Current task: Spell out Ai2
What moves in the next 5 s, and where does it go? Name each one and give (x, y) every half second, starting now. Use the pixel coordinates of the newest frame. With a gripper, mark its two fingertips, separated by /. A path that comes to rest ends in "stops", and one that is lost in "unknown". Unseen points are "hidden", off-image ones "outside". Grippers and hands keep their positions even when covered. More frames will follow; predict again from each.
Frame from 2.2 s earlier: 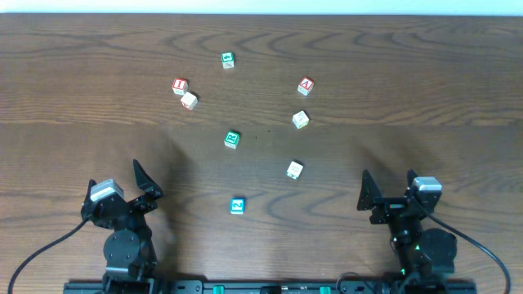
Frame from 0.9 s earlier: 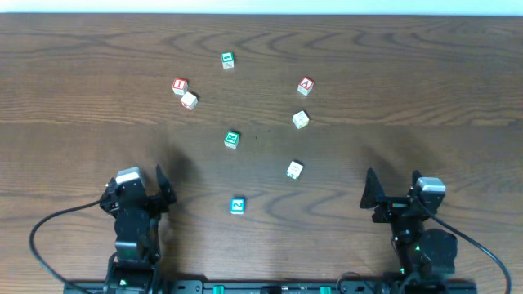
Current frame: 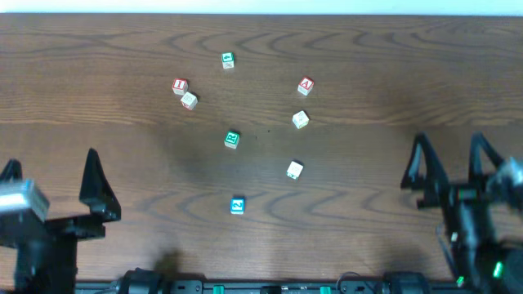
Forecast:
robot's left gripper: (19, 156)/(94, 148) (97, 127)/(151, 121) (147, 115)/(188, 109) (200, 91)/(238, 97) (257, 61)/(291, 80) (293, 64)/(319, 86) (295, 73)/(320, 94) (296, 79)/(316, 95) (301, 80)/(310, 87) (299, 80)/(305, 84) (272, 69)/(280, 73)
robot's right gripper: (417, 127)/(468, 127) (352, 114)/(389, 124) (334, 123)/(375, 133) (327, 104)/(364, 121) (393, 100)/(434, 126) (401, 121)/(445, 146) (399, 122)/(444, 144) (398, 124)/(444, 146) (399, 126)/(446, 147) stops

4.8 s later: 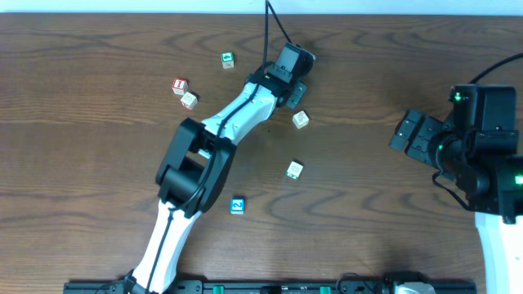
robot's left gripper: (283, 80)/(290, 85) (243, 76)/(253, 79) (238, 106)/(247, 108) (238, 126)/(246, 127) (237, 136)/(245, 136) (220, 147)/(229, 148) (232, 130)/(240, 130) (242, 123)/(250, 124) (243, 126)/(252, 127) (242, 123)/(254, 125) (201, 83)/(233, 91)
robot's right gripper: (400, 127)/(446, 148) (399, 135)/(446, 156) (399, 142)/(446, 162) stops

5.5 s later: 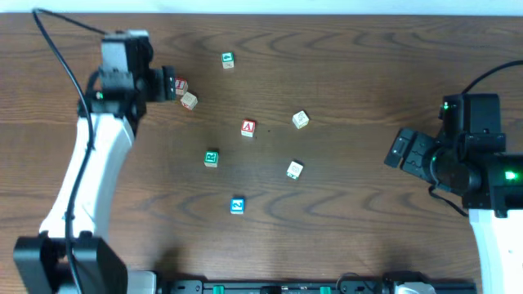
robot's left gripper: (123, 73)/(166, 74) (142, 78)/(182, 82) (160, 90)/(193, 93) (158, 76)/(193, 80) (157, 71)/(192, 76) (164, 83)/(192, 87) (170, 83)/(187, 85) (175, 84)/(184, 85) (170, 79)/(180, 80) (205, 72)/(216, 73) (260, 102)/(270, 105)

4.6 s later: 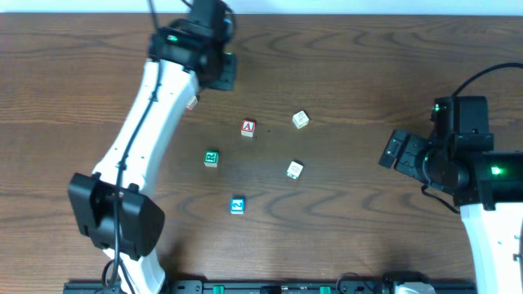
robot's left gripper: (213, 76)/(224, 78) (263, 108)/(273, 110) (265, 127)/(274, 129) (265, 123)/(274, 124) (265, 126)/(274, 128) (263, 126)/(276, 128) (264, 110)/(278, 113) (236, 111)/(251, 115) (216, 121)/(224, 122) (223, 126)/(228, 126) (234, 126)/(238, 127)

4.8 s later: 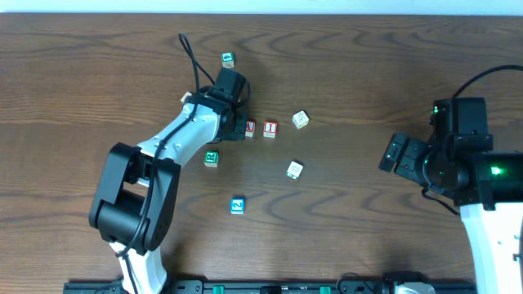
red letter A block: (248, 127) (252, 128) (253, 128) (256, 128) (258, 128) (258, 128) (259, 128) (259, 128) hidden hidden (259, 128)
robot's left gripper: (229, 128)/(233, 129) (239, 128)/(243, 128) (240, 127)/(245, 127) (238, 126)/(248, 128) (237, 126)/(250, 128) (236, 126)/(251, 128) (206, 125)/(225, 125) (139, 116)/(187, 112) (102, 148)/(156, 140) stops
robot's right gripper: (388, 155)/(433, 174) (388, 155)/(433, 174) (388, 155)/(433, 174) (388, 155)/(433, 174) (388, 155)/(433, 174) (388, 155)/(433, 174) (388, 157)/(433, 176) (354, 165)/(401, 163) (289, 221)/(305, 178) (258, 230)/(259, 192) (235, 235)/(232, 197)

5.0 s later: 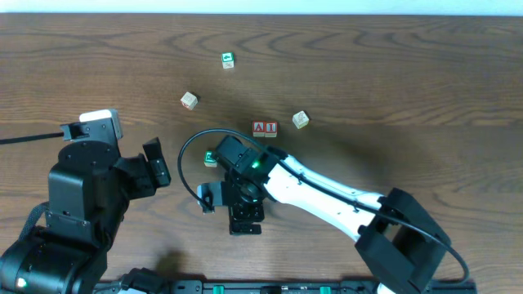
robot's left gripper: (102, 150)/(156, 142) (100, 152)/(154, 144) (99, 152)/(154, 144) (99, 155)/(153, 146) (97, 155)/(152, 146) (96, 155)/(150, 146) (95, 158)/(150, 149) stops
robot's right gripper: (235, 235)/(232, 197) (232, 236)/(230, 201) (236, 222)/(236, 201) (238, 211)/(239, 202) (237, 164)/(240, 155) (269, 112)/(276, 105) (291, 103)/(300, 101) (289, 129)/(298, 128) (283, 125)/(292, 124) (296, 118)/(305, 117) (316, 111)/(325, 110)

